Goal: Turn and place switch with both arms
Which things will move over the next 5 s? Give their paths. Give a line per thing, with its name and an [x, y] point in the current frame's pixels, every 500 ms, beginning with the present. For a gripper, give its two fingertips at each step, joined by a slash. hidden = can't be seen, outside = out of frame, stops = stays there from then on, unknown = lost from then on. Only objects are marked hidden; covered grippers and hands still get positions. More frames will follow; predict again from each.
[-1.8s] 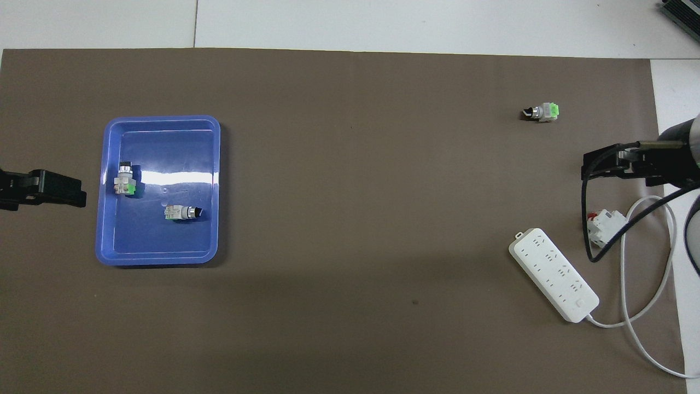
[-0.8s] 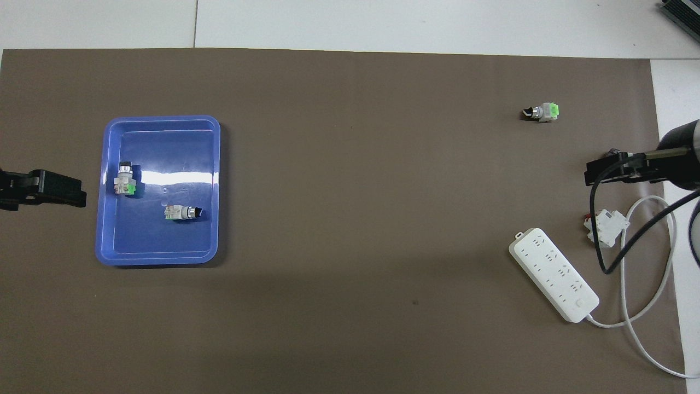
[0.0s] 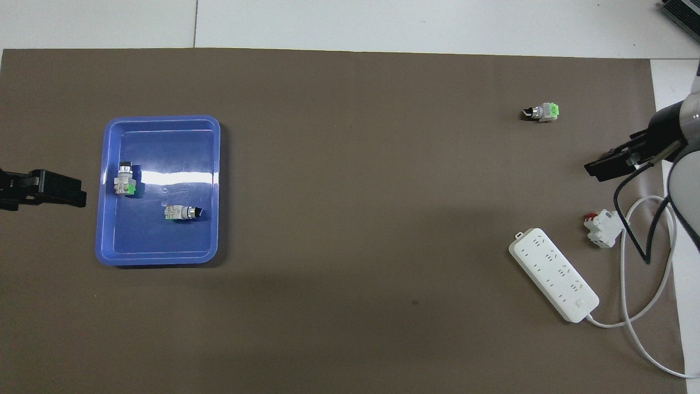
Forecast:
grey and green selector switch: [541, 112] [541, 112] [541, 112] [541, 112] [541, 112] [541, 112] [541, 112] [542, 112] [542, 113] [542, 115] [520, 111]
robot's left gripper: [79, 199]/[14, 203] [79, 199]/[14, 203] [79, 199]/[14, 203] [79, 199]/[15, 203] [80, 199]/[15, 203] [80, 199]/[15, 203] [80, 199]/[15, 203] [80, 199]/[15, 203] [82, 199]/[17, 202] [92, 201]/[30, 204] [115, 203]/[59, 208]
robot's right gripper: [635, 141]/[591, 169] [599, 126]/[574, 163] [576, 116]/[567, 154] [564, 96]/[561, 133] [556, 86]/[554, 123] [545, 93]/[544, 128] [545, 103]/[545, 130] [546, 106]/[544, 131] [549, 109]/[547, 133] [550, 115]/[548, 131] [533, 108]/[533, 126]

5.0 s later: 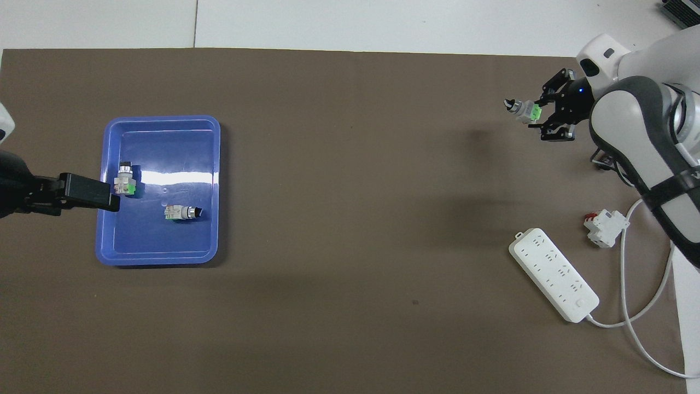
grey and green selector switch: [524, 109] [457, 126] [404, 140] [372, 156] [361, 171] [354, 179] stops
robot's left gripper: [113, 203]/[57, 207] [151, 214]/[106, 221] [200, 204]/[163, 217] [235, 184]/[207, 207] [277, 172]/[264, 196] [307, 169]/[298, 188] [320, 167]/[311, 185] [334, 169]/[325, 186] [332, 166]/[325, 181] [335, 168]/[330, 178] [335, 171]/[332, 176]
robot's right gripper: [535, 108]/[534, 126] [473, 119]/[476, 140] [410, 133]/[415, 155] [381, 148]/[386, 175] [369, 166]/[373, 192] [362, 173]/[366, 199] stops

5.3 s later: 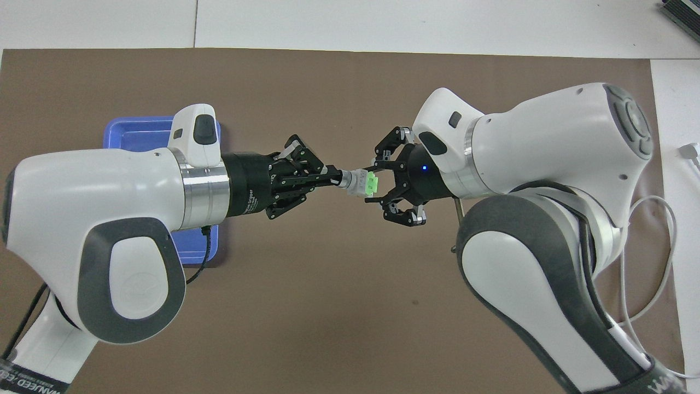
grey and green selector switch: [355, 182] [355, 183] [355, 187] [354, 192] [352, 197] [351, 197] [350, 195] [325, 188] [273, 174] [198, 170] [139, 197]
robot's left gripper: [334, 170]/[332, 175] [336, 172]/[332, 175] [338, 174]/[334, 175] [338, 187]/[334, 185] [337, 191]/[332, 188] [336, 191]/[331, 189] [334, 190]/[329, 187] [321, 195]/[317, 193] [259, 166]/[255, 164] [172, 158]/[168, 156] [122, 186]/[117, 186]
robot's right gripper: [365, 172]/[369, 198] [365, 174]/[369, 199] [364, 177]/[368, 202] [362, 185]/[365, 209] [360, 188]/[364, 212] [360, 188]/[364, 211] [360, 185]/[364, 209] [367, 154]/[373, 207] [373, 149]/[378, 204] [389, 140]/[392, 195] [437, 112]/[429, 168]

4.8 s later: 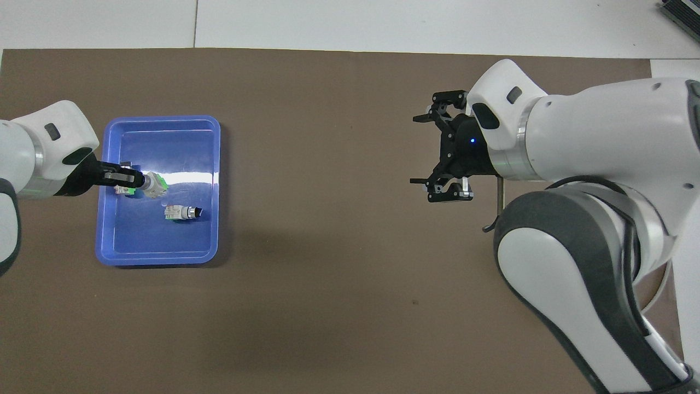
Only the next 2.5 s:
grey and green selector switch: [152, 184] [128, 214] [137, 225] [144, 225] stops
robot's left gripper: [137, 176]/[132, 175] [104, 214]/[99, 214] [123, 218]/[118, 218] [115, 198]/[96, 197] [79, 189]/[48, 188] [66, 196]/[5, 195]
robot's right gripper: [411, 125]/[409, 181] [482, 101]/[461, 152] [530, 116]/[485, 144] [608, 152]/[553, 151] [627, 169]/[567, 161] [627, 182]/[567, 172]

